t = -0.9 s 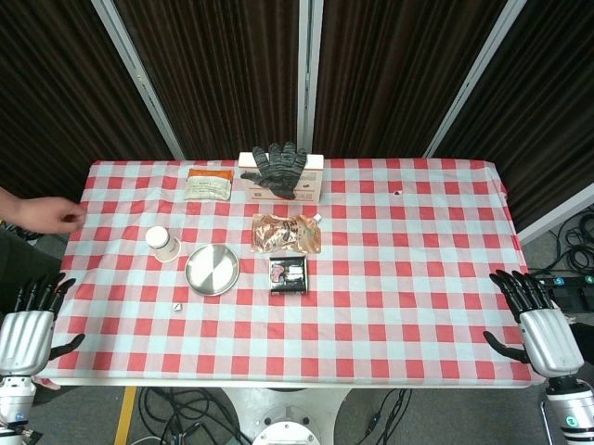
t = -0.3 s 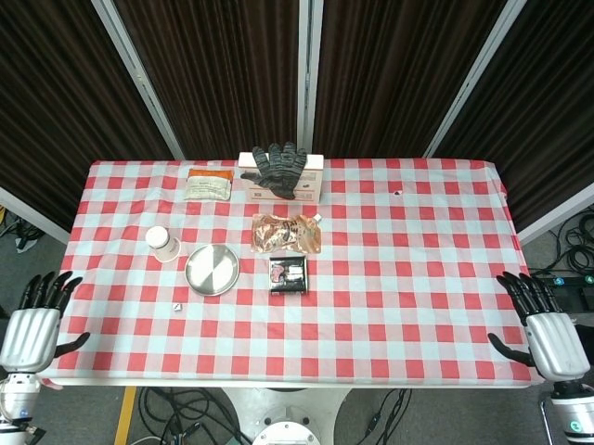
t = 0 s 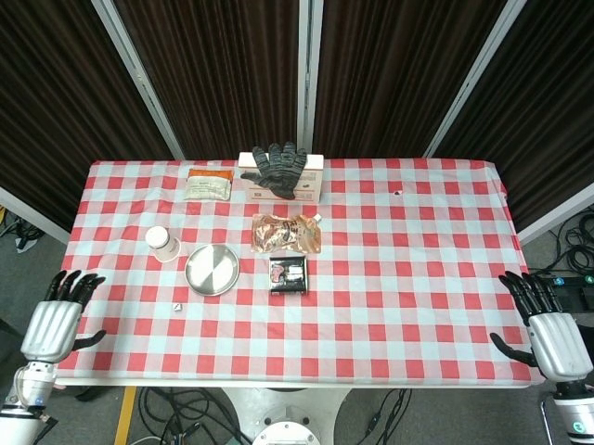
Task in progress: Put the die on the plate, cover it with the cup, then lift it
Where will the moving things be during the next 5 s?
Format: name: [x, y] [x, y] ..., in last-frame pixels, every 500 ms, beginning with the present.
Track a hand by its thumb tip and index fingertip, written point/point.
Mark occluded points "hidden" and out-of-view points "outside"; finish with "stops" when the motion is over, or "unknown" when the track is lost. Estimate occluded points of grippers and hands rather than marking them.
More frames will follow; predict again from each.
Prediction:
small white die: [177, 307] [177, 307] [177, 307] [179, 300] [198, 282] [205, 277] stops
white paper cup: [162, 244] [162, 244] [162, 244] [162, 244] [162, 244] [162, 244] [162, 244] [162, 244] [163, 244] [170, 247] [200, 260]
left robot hand: [104, 332]/[104, 278] [164, 325]/[171, 298] [174, 317]/[177, 298] [178, 306]/[178, 295] [196, 288]/[197, 276] [176, 274]/[175, 253] [147, 263]/[141, 234] [155, 258]/[143, 223] [169, 252]/[159, 222] [172, 252]/[163, 229] [200, 269]/[196, 242]

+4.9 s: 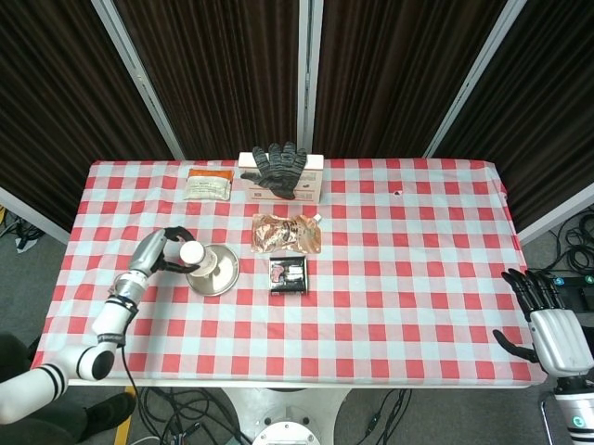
small white die: [207, 276] hidden hidden hidden hidden hidden hidden hidden hidden [192, 259] [192, 259]
white paper cup: [199, 259] [208, 267] [198, 262] [199, 263] [198, 261] [196, 262] [193, 257] [195, 259] [182, 242] [171, 228] [169, 227]
round metal plate: [212, 270] [212, 270] [207, 266] [206, 267] [204, 267] [203, 266] [201, 265] [203, 267] [199, 265] stops
left robot hand: [198, 267]/[194, 240] [210, 275]/[205, 249] [200, 271]/[194, 245] [201, 271]/[196, 245] [199, 269]/[194, 243] [202, 272]/[197, 246] [195, 266]/[189, 240] [196, 268]/[191, 242] [184, 250]/[176, 224] [172, 235]/[161, 204] [169, 235]/[155, 195]

